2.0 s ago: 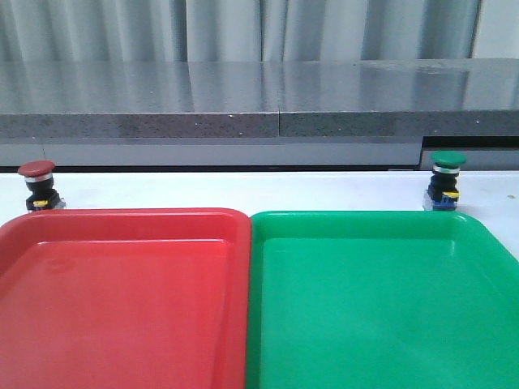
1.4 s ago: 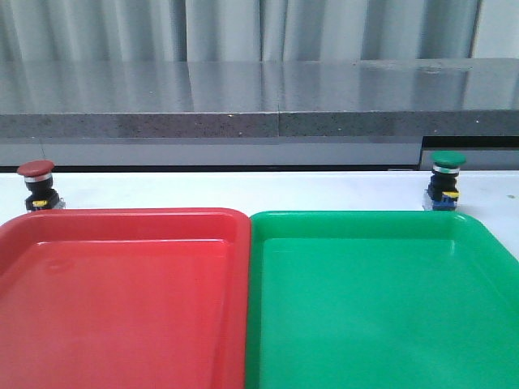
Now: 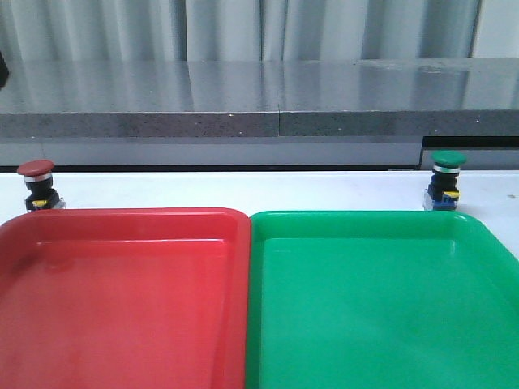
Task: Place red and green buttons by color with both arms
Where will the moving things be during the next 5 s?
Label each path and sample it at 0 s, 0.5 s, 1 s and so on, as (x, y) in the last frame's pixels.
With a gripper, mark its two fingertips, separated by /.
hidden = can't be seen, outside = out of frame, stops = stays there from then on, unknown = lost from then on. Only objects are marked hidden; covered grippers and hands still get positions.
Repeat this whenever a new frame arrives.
red push button: (41, 187) (41, 187) (36, 188) (44, 155) (67, 134) (77, 239) (68, 270) stops
robot's left gripper: outside/(43, 116) (49, 180)/(95, 168) (67, 212)/(93, 205) (74, 161)/(97, 155) (103, 139)/(130, 137) (117, 260)/(147, 261) (107, 284)/(141, 286) (100, 258)/(149, 259) (84, 103)/(85, 103) outside outside

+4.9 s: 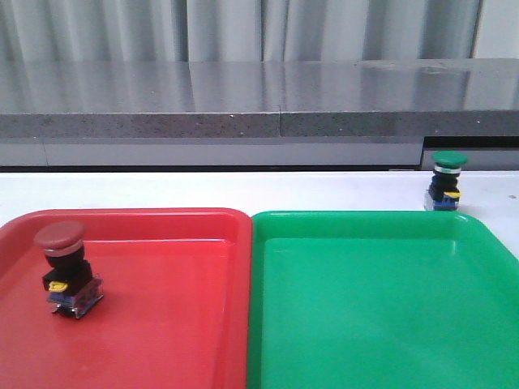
green push button: (444, 182) (444, 182) (444, 182) (444, 182) (444, 182) (444, 182) (444, 182) (444, 182) (444, 182) (438, 155) (407, 92)
robot's right gripper: outside outside outside outside outside outside outside (439, 149)/(496, 150) (425, 162)/(457, 163) (421, 138)/(451, 140) (390, 62)/(422, 65)

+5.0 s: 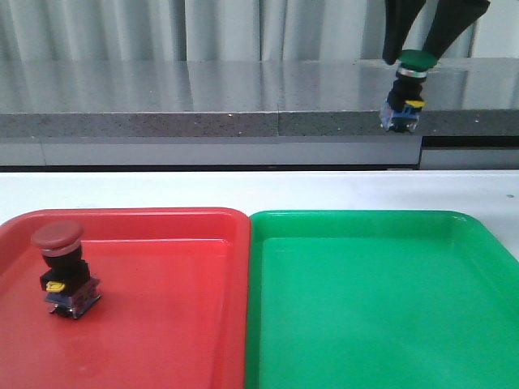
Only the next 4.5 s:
green push button: (407, 92) (389, 215) (382, 251) (379, 259) stops
robot's right gripper: (390, 62)/(422, 65) (361, 175)/(400, 177) (362, 221)/(402, 223) (352, 180)/(416, 187) outside outside outside outside outside unknown

